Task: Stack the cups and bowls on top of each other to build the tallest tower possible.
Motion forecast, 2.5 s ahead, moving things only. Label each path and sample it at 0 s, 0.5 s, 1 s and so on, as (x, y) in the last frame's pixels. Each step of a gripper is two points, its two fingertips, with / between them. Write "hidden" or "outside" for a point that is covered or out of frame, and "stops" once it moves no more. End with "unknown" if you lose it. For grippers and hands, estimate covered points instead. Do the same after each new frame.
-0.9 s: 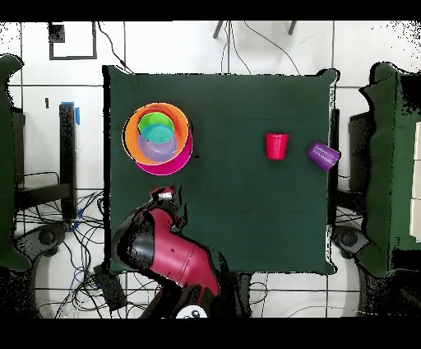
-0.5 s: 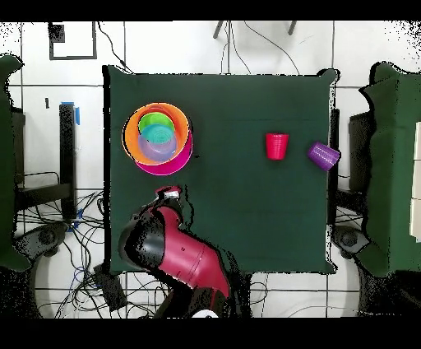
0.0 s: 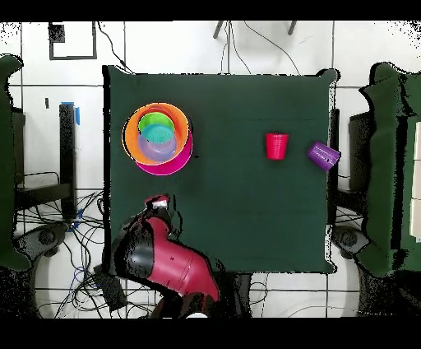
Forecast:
gripper: (174, 193)/(177, 206) (165, 204)/(169, 216) (163, 215)/(167, 227) (166, 230)/(170, 241) (162, 245)/(165, 257) (157, 249)/(160, 260)

